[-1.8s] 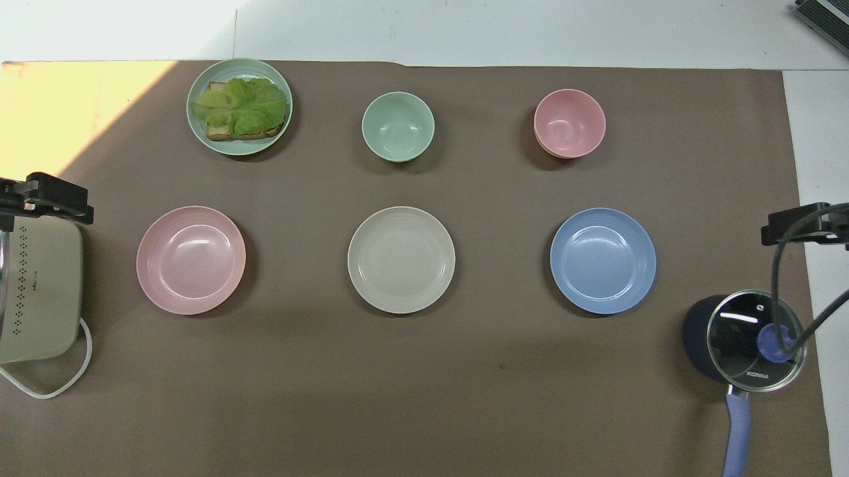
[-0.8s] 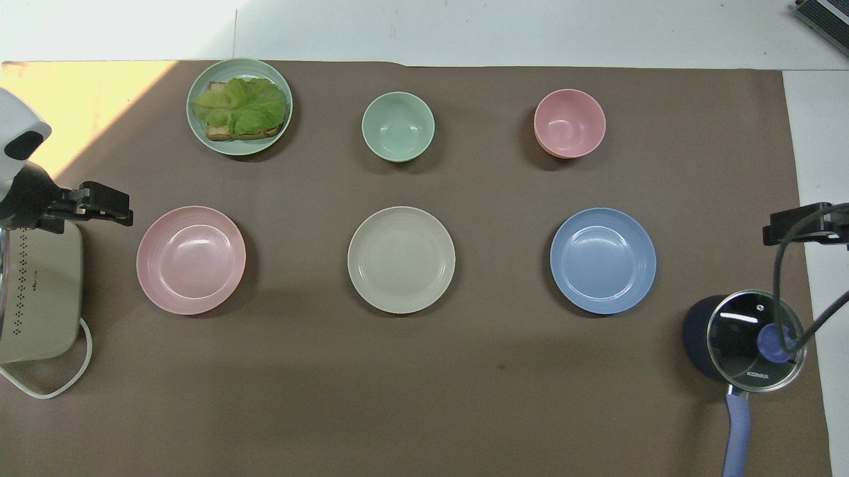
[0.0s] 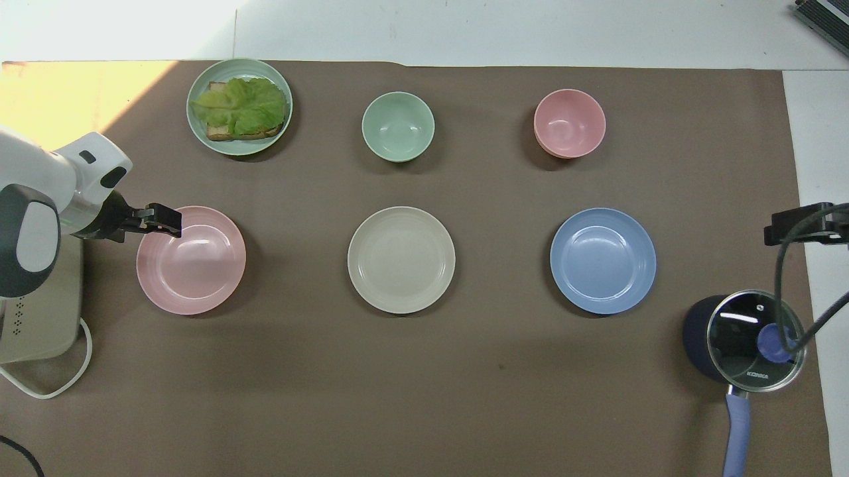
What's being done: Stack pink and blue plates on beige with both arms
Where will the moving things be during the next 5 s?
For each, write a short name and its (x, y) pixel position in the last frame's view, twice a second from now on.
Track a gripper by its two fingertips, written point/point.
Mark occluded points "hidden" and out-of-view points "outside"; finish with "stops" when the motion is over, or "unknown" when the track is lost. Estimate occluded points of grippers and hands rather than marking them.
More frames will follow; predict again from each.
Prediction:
pink plate: (191, 260) (191, 260) (191, 260) (192, 260) (205, 262) (204, 257) (256, 246) (363, 252) (387, 257) (399, 258) (399, 258)
robot's left gripper: (175, 229)/(123, 234) (161, 244)/(113, 242) (170, 256)/(124, 251) (176, 260)/(140, 255) (159, 259)/(152, 258) (140, 257)/(137, 257) (198, 243)/(195, 244) (320, 260)/(317, 260) (339, 261)/(327, 264) (342, 254)/(294, 262) (216, 217)/(162, 222)

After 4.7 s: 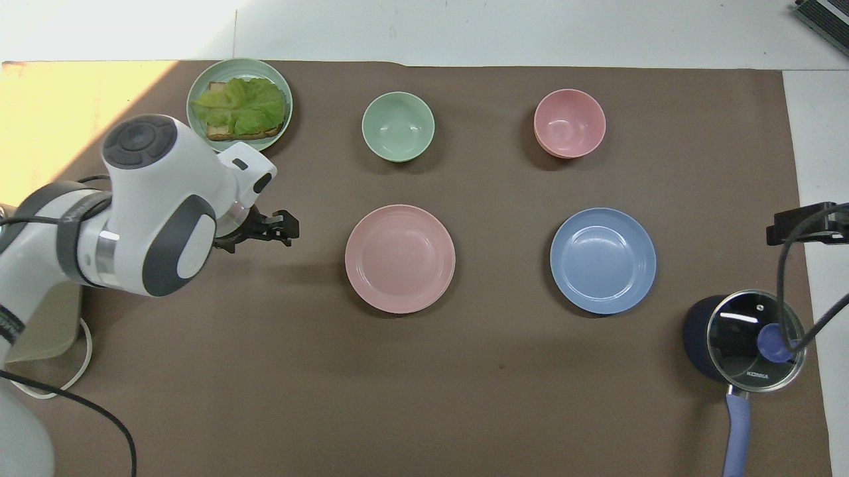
blue plate: (602, 261) (602, 261) (602, 261) (602, 261) (602, 261) (602, 261) (600, 258) (584, 251) (517, 251) (414, 268) (405, 271)
robot's left gripper: (286, 238)/(235, 245) (177, 209)/(119, 212) (142, 207)/(73, 209) (135, 209)/(65, 212) stops
robot's right gripper: outside/(776, 236) outside/(773, 232) (780, 233)/(714, 230) (708, 249)/(657, 248) (687, 259)/(643, 258) (677, 263)/(647, 262) (650, 258)/(644, 258) (645, 251)/(642, 251) (569, 243)/(566, 243) (469, 264)/(466, 264) (459, 271)/(456, 271)

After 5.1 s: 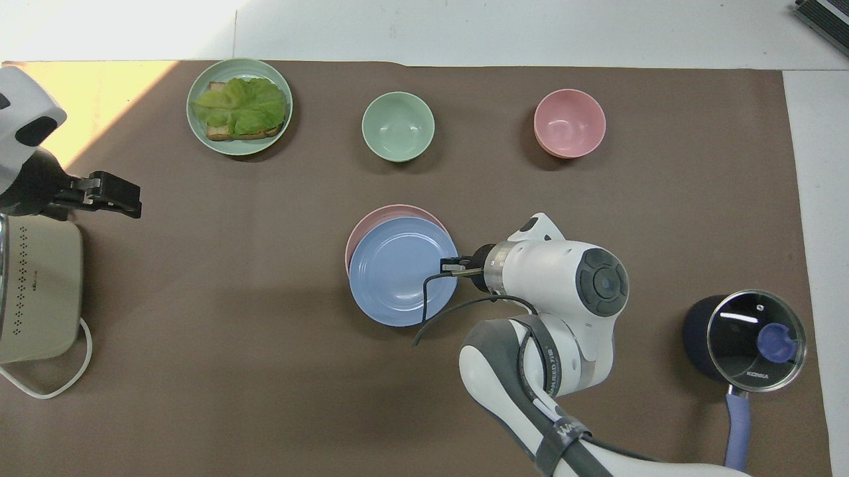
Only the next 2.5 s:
robot's right gripper: (459, 266)/(453, 266) (459, 251)/(449, 251) (472, 238)/(438, 237) (573, 208)/(527, 200) (723, 220)/(660, 216) (828, 222)/(751, 213)

